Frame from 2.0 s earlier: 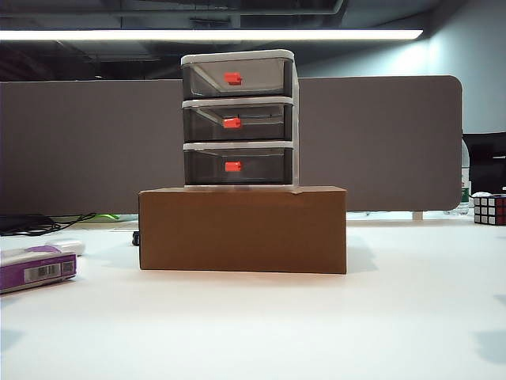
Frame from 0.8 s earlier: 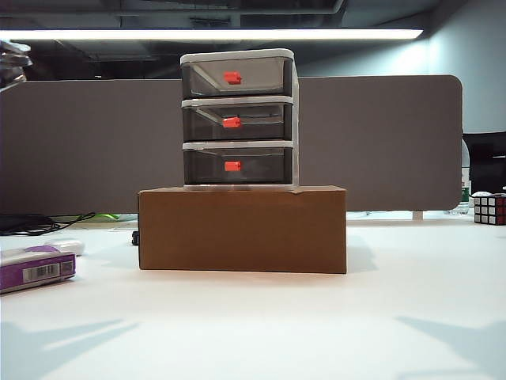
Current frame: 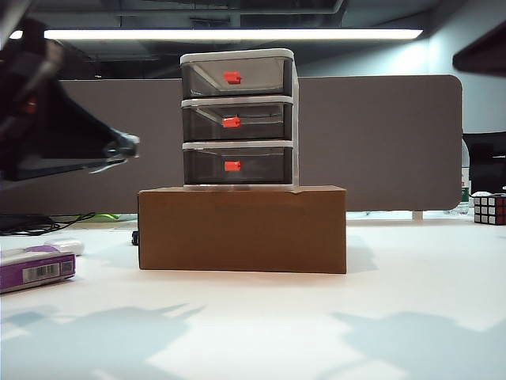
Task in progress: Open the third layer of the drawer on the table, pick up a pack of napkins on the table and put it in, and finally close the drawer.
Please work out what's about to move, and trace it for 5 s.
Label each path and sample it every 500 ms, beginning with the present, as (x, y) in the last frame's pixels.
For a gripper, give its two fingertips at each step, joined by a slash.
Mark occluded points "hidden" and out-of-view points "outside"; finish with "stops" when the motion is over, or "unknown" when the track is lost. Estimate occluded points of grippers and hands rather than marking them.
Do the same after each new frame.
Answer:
robot's left gripper: (126, 150)/(134, 145) (190, 165)/(214, 158) (209, 161)/(235, 157) (219, 167)/(247, 164) (221, 170)/(249, 169) (215, 174)/(243, 173) (222, 167)/(249, 165) (228, 167)/(240, 166) (231, 168)/(233, 168) stops
robot's right gripper: (459, 56)/(459, 56) (392, 67)/(392, 67) (380, 85)/(380, 85) (378, 75)/(378, 75) (378, 75)/(378, 75) (378, 76)/(378, 76) (378, 78)/(378, 78) (378, 78)/(378, 78) (351, 60)/(351, 60) (276, 84)/(276, 84) (265, 89)/(265, 89)

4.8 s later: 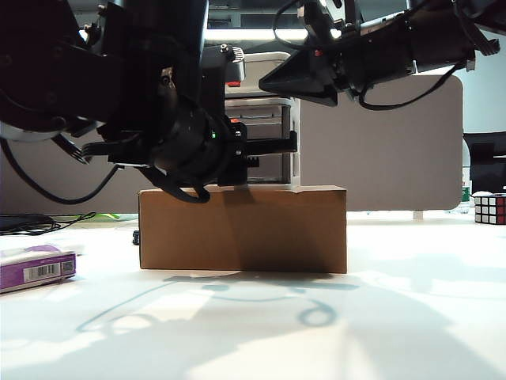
translucent third drawer with red handle: (239, 166) (240, 166) (241, 166) (242, 166) (242, 166) (242, 166) (242, 166) (241, 165) (244, 165) (248, 164) (250, 164)
white three-tier drawer cabinet: (240, 122) (241, 122) (242, 122) (243, 122) (243, 122) (243, 122) (243, 122) (243, 122) (245, 122) (249, 122) (253, 122)
robot's left gripper: (231, 169)/(233, 169) (235, 173)/(237, 173) (219, 185)/(220, 185) (201, 181)/(227, 178) (221, 168)/(247, 164) (227, 172)/(253, 168) (217, 170)/(241, 166) (224, 169)/(244, 165) (234, 167)/(236, 167) (254, 168)/(256, 168) (250, 174)/(253, 174)
robot's right gripper: (262, 86)/(262, 86) (267, 90)/(267, 90) (269, 92)/(269, 92) (269, 93)/(269, 93) (269, 93)/(269, 93) (269, 94)/(269, 94) stops

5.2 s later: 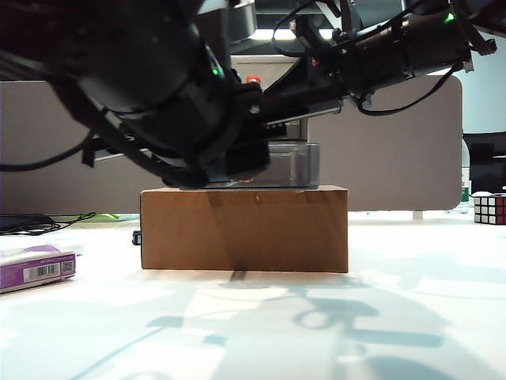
purple napkin pack: (33, 269) (33, 269) (33, 269) (33, 269) (33, 269) (33, 269) (30, 268) (36, 264) (78, 160) (213, 88) (255, 136)
robot's left gripper: (247, 178)/(250, 177) (220, 185)/(235, 184) (38, 99)/(57, 99) outside/(19, 169) (38, 213)/(63, 222) (36, 232)/(53, 256) (23, 242)/(44, 257) (32, 268)/(39, 273) (80, 152)/(86, 154) (228, 91)/(234, 92) (253, 150)/(260, 152)
robot's right gripper: (270, 98)/(270, 98) (272, 102)/(272, 102) (265, 106)/(265, 106) (259, 101)/(259, 101) (257, 100)/(257, 100) (253, 104)/(253, 104) (252, 104)/(252, 104) (252, 104)/(252, 104) (253, 104)/(253, 104) (266, 50)/(266, 50) (285, 16)/(285, 16)

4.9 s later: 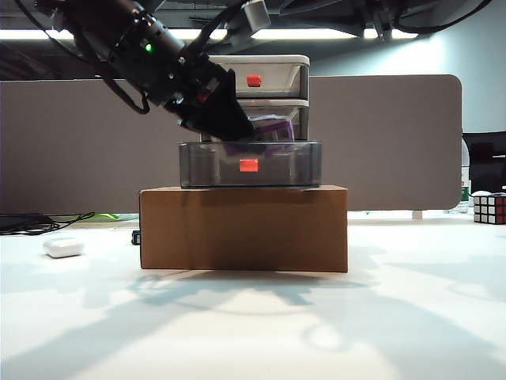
purple napkin pack: (255, 136) (252, 138) (262, 158) (260, 164) (259, 165) (258, 167) (259, 166) (264, 168) stops
robot's left gripper: (255, 146)/(262, 147) (247, 148)/(261, 148) (243, 136)/(264, 136) (205, 86)/(215, 72) (213, 136)/(214, 135) (225, 175)/(226, 175) (237, 162)/(238, 162) (250, 170)/(250, 170) (250, 173)/(251, 173) (208, 112)/(209, 112) outside
robot's right gripper: (284, 14)/(284, 14) (286, 18)/(286, 18) (286, 19)/(286, 19) (289, 9)/(289, 9) (259, 18)/(259, 18) (266, 64)/(266, 64) (267, 66)/(267, 66) (267, 67)/(267, 67) (267, 67)/(267, 67) (290, 13)/(290, 13) outside

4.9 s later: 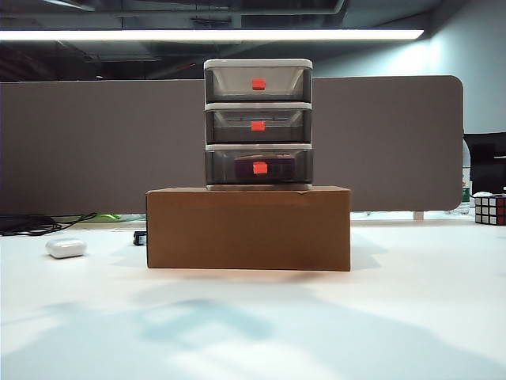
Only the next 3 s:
robot's left gripper: (82, 1)/(83, 0) outside outside (5, 113)/(6, 113) outside outside outside

